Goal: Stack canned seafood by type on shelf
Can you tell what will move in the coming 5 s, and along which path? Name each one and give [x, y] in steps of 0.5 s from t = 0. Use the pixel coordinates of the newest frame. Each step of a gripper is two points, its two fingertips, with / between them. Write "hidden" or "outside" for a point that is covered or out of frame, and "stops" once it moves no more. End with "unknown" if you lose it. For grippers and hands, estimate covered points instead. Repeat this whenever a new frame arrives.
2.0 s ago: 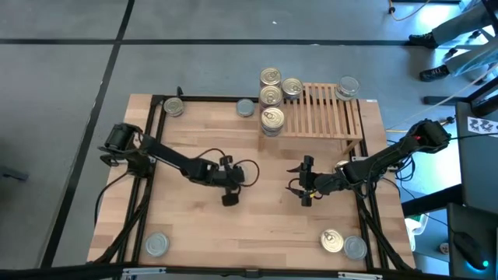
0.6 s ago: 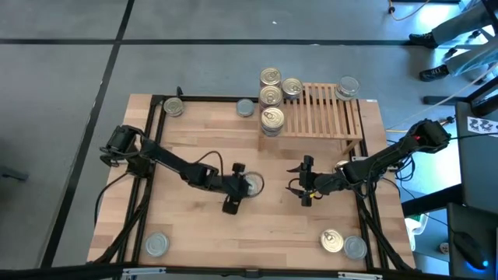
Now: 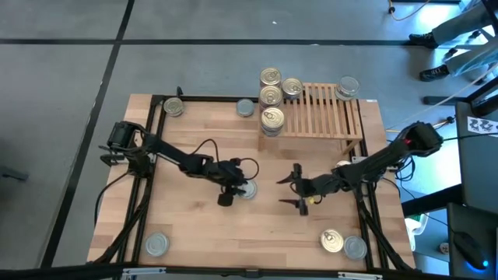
silver can with blue label: [247, 189] [247, 187] [247, 184] [248, 182] [248, 181] [248, 180] [266, 171] [291, 152] [319, 113] [328, 108] [340, 108]
robot's left gripper: [247, 185]/[245, 192] [245, 184]/[244, 191] [245, 180]/[245, 187] [245, 177]/[246, 183] [245, 177]/[246, 183] [245, 176]/[246, 182] [247, 173]/[247, 179] [242, 176]/[243, 182] stops
robot's right gripper: [278, 201]/[277, 185] [259, 209]/[254, 195] [257, 197]/[252, 185] [257, 191]/[253, 180] [252, 189]/[248, 179] [252, 185]/[250, 179] [261, 189]/[259, 183] [291, 162]/[293, 157] [317, 117]/[323, 111] [328, 115]/[332, 109] [341, 117]/[346, 111]

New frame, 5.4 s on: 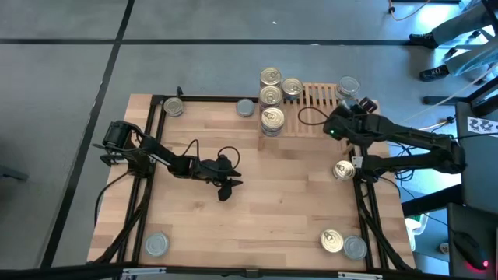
gold-lidded can with purple label: [331, 240] [331, 240] [331, 240] [331, 240] [331, 240] [331, 240] [331, 240] [314, 232] [292, 216] [282, 205] [273, 196]
robot's left gripper: [242, 176]/[243, 183] [242, 177]/[243, 183] [242, 180]/[243, 186] [242, 180]/[243, 186] [242, 180]/[243, 186] [242, 180]/[243, 186] [242, 180]/[243, 186] [242, 180]/[243, 186] [242, 180]/[243, 187] [250, 183]/[250, 190] [273, 187]/[273, 196]
robot's right gripper: [345, 112]/[351, 107] [343, 115]/[351, 109] [339, 119]/[351, 108] [319, 152]/[326, 141] [326, 189]/[329, 180] [326, 223]/[328, 219] [333, 242]/[333, 242] [314, 238]/[314, 237] [285, 213]/[285, 212] [270, 199]/[270, 198] [286, 198]/[286, 198]

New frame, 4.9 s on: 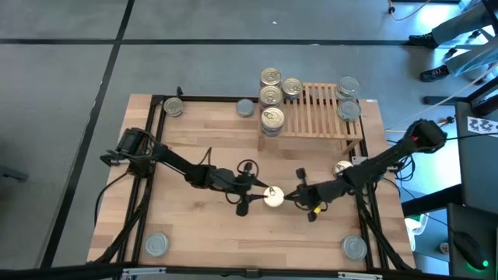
gold-lidded can with purple label: [273, 196] [273, 196] [273, 196] [275, 195] [276, 194] [277, 192] [277, 192] [281, 199] [292, 183] [302, 128] [301, 93]
robot's left gripper: [269, 187]/[268, 196] [274, 190]/[274, 199] [273, 192]/[272, 201] [274, 193]/[272, 201] [273, 190]/[273, 197] [273, 187]/[273, 194] [273, 187]/[273, 194] [273, 188]/[273, 195] [258, 189]/[259, 196] [254, 189]/[255, 197] [254, 189]/[255, 197]
robot's right gripper: [283, 199]/[283, 198] [285, 198]/[284, 193] [283, 206]/[281, 188] [283, 206]/[280, 187] [285, 211]/[280, 193] [285, 206]/[281, 191] [280, 200]/[276, 188] [281, 205]/[279, 197] [292, 192]/[292, 183] [301, 137]/[305, 128] [301, 101]/[306, 91]

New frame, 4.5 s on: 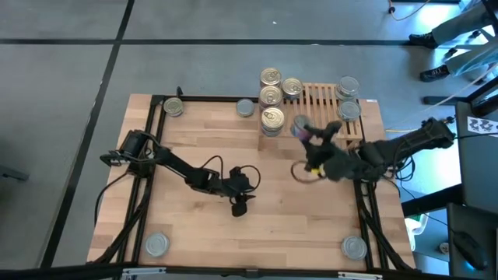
gold-lidded can with purple label: [302, 128] [301, 93] [297, 85] [294, 80] stops
robot's left gripper: [254, 189]/[255, 197] [254, 189]/[255, 197] [254, 188]/[255, 196] [254, 188]/[255, 196] [254, 187]/[255, 195] [254, 187]/[255, 195] [252, 189]/[252, 197] [230, 161]/[233, 168] [239, 127]/[243, 133] [239, 104]/[244, 108] [240, 103]/[245, 108]
robot's right gripper: [301, 137]/[305, 128] [301, 101]/[306, 91] [294, 83]/[299, 74] [292, 86]/[298, 74] [295, 88]/[301, 75] [294, 90]/[300, 77] [296, 140]/[300, 124] [289, 193]/[289, 178] [283, 198]/[284, 184] stops

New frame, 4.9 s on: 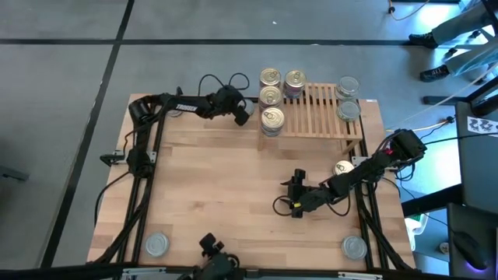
silver can with blue label: [245, 108] [245, 132] [246, 156] [246, 180] [257, 192] [264, 196] [264, 194] [263, 190] [262, 187] stops
robot's left gripper: [240, 103]/[244, 107] [233, 112]/[237, 118] [236, 142]/[239, 149] [248, 172]/[248, 179] [261, 188]/[260, 196] [262, 191]/[261, 199] [262, 194]/[260, 202] [262, 192]/[261, 200] [258, 186]/[258, 193] stops
robot's right gripper: [280, 200]/[281, 186] [279, 199]/[281, 186] [280, 200]/[281, 187] [280, 200]/[281, 187] [279, 202]/[280, 188] [275, 209]/[274, 192] [268, 214]/[264, 195] [269, 211]/[265, 193] [270, 204]/[266, 188] [270, 196]/[264, 184] [268, 188]/[262, 177]

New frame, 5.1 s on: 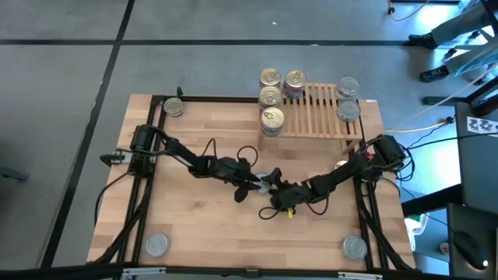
silver can with blue label: [261, 183] [261, 181] [267, 181] [286, 167] [309, 135] [332, 107] [347, 104] stops
robot's left gripper: [258, 183]/[258, 189] [258, 182]/[259, 188] [256, 184]/[256, 190] [245, 182]/[246, 189] stops
robot's right gripper: [267, 189]/[261, 177] [264, 185]/[263, 180] [268, 193]/[266, 188] [286, 179]/[287, 174] [310, 139]/[314, 132] [327, 109]/[333, 102] [347, 113]/[353, 107] [347, 111]/[353, 105] [345, 110]/[352, 104] [342, 114]/[352, 104] [344, 115]/[354, 105]

